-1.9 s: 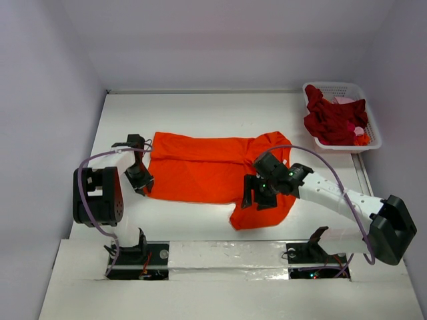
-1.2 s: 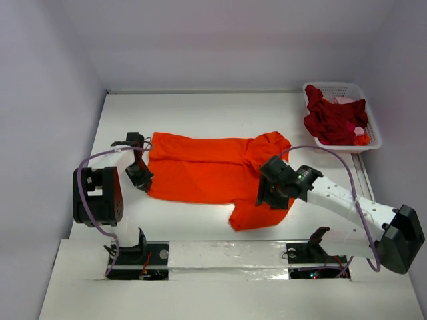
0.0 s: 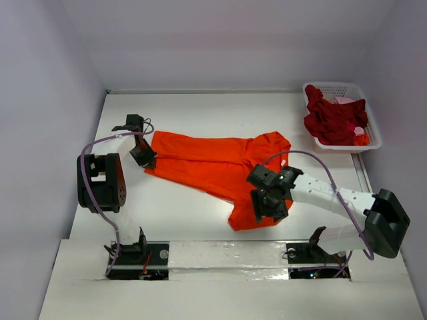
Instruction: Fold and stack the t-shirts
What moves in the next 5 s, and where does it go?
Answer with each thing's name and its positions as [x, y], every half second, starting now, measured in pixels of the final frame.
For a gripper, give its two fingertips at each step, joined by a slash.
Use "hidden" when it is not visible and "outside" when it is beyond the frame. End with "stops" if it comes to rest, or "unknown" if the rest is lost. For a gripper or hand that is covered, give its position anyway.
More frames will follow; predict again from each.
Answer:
orange t-shirt: [233, 173] [233, 173] [233, 173] [233, 173] [233, 173] [233, 173] [232, 171] [232, 169] [231, 167] [229, 165] [229, 164]
robot's left gripper: [154, 168]/[155, 167] [154, 166]/[155, 166] [154, 167]/[155, 166] [154, 166]/[155, 165] [154, 165]/[155, 164] [154, 165]/[155, 165] [154, 166]/[155, 165] [154, 163]/[155, 162] [154, 159]/[155, 158] [153, 154]/[154, 153] [153, 152]/[154, 152]
robot's right gripper: [259, 222]/[274, 220] [249, 231]/[263, 225] [242, 230]/[255, 224] [236, 232]/[249, 225] [240, 231]/[248, 227] [244, 228]/[245, 228] [246, 225]/[246, 225] [247, 207]/[247, 207] [253, 189]/[253, 189] [259, 184]/[259, 184] [265, 180]/[265, 180]

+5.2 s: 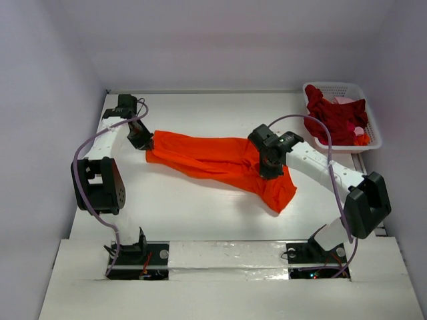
robot's left gripper: [152, 149]/[153, 148] [152, 148]/[153, 147] [151, 144]/[152, 143] [150, 143]/[151, 143] [151, 141]/[152, 140] [151, 142]/[152, 142] [152, 143]/[153, 142] [152, 143]/[154, 143] [148, 147]/[158, 140] [141, 148]/[158, 135] [147, 124]/[147, 123]
robot's right gripper: [268, 178]/[268, 178] [266, 165]/[266, 165] [269, 162]/[270, 162] [270, 162]/[270, 162] [272, 162]/[273, 162] [270, 160]/[270, 160] [269, 159]/[269, 159] [269, 159]/[269, 159] [268, 160]/[272, 161] [261, 157]/[282, 161] [275, 138]/[275, 138]

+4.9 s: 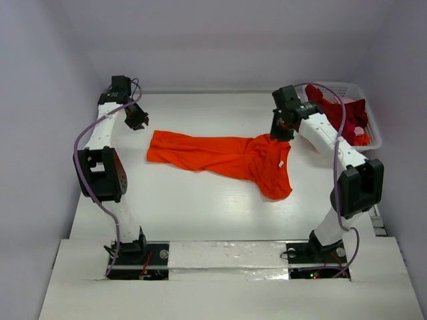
robot's left gripper: [144, 128]/[147, 125] [163, 131]/[164, 130] [170, 138]/[171, 138] [168, 138]/[169, 137] [168, 139]/[169, 139] [169, 149]/[170, 148] [171, 148]/[172, 147] [170, 148]/[171, 148] stops
robot's right gripper: [274, 139]/[279, 140] [264, 144]/[264, 144] [260, 156]/[260, 156] [262, 144]/[262, 144] [257, 156]/[257, 156] [253, 163]/[253, 163] [247, 166]/[247, 166] [248, 161]/[248, 161] [249, 149]/[249, 149] [257, 139]/[257, 139] [269, 146]/[269, 146]

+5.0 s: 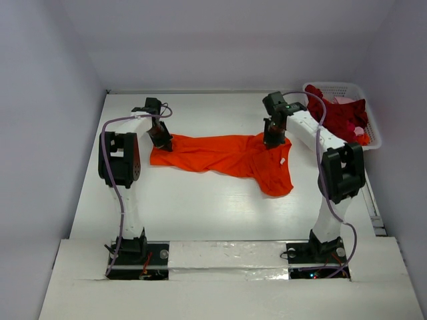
orange t-shirt: [230, 157] [230, 158] [227, 155] [224, 153] [222, 152] [222, 153] [218, 154] [218, 158] [218, 163] [220, 169] [223, 177]
robot's left gripper: [171, 151]/[172, 151] [171, 152]/[172, 152] [171, 152]/[172, 152] [169, 158]/[170, 158] [172, 170]/[173, 170] [184, 180]/[185, 179] [183, 187]/[184, 187] [187, 197]/[188, 196] [190, 207]/[192, 207] [194, 218]/[195, 218] [201, 228]/[202, 228]
robot's right gripper: [268, 148]/[268, 148] [270, 167]/[270, 167] [265, 166]/[265, 166] [260, 158]/[260, 158] [257, 155]/[257, 155] [252, 145]/[252, 145] [249, 141]/[249, 141] [246, 137]/[246, 137] stops

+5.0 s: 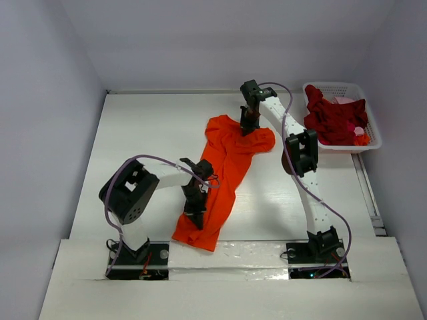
orange t-shirt: [223, 177] [229, 181] [232, 183] [232, 183] [232, 183] [232, 183] [232, 183] [232, 183] [232, 182] [226, 177] [220, 170]
robot's left gripper: [201, 228]/[202, 228] [209, 234]/[210, 234] [216, 237]/[217, 237] [211, 221]/[212, 221] [206, 168]/[207, 168] [206, 134]/[207, 134] [215, 133]/[216, 133] [221, 137]/[222, 137] [223, 138]/[224, 138] [218, 135]/[218, 135] [207, 129]/[208, 128]
robot's right gripper: [243, 136]/[243, 136] [243, 136]/[243, 136] [243, 136]/[243, 136] [243, 135]/[243, 135] [250, 140]/[250, 140] [266, 128]/[266, 128] [262, 131]/[262, 131] [259, 133]/[259, 133] [255, 138]/[255, 138] [252, 133]/[252, 133] [251, 133]/[251, 133]

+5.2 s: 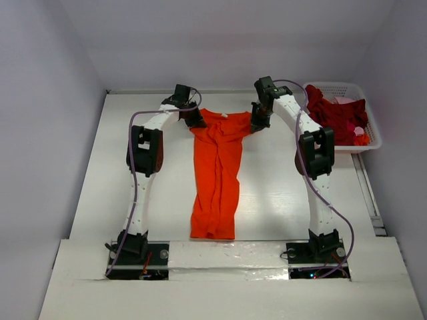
orange t-shirt: [218, 167] [213, 159] stops
robot's left gripper: [205, 127]/[205, 126] [196, 121]/[197, 120] [196, 120]/[197, 120] [190, 103]/[195, 100] [169, 135]/[185, 125] [167, 181]/[183, 173] [174, 202]/[187, 194] [188, 215]/[202, 207] [189, 219]/[204, 212] [191, 226]/[207, 218] [189, 227]/[204, 219]
robot's right gripper: [251, 133]/[251, 133] [251, 133]/[251, 133] [251, 133]/[251, 133] [251, 135]/[251, 135] [238, 145]/[254, 147] [232, 190]/[247, 190] [225, 206]/[239, 206] [224, 208]/[238, 209] [225, 219]/[239, 219] [220, 219]/[234, 219] [218, 219]/[233, 220]

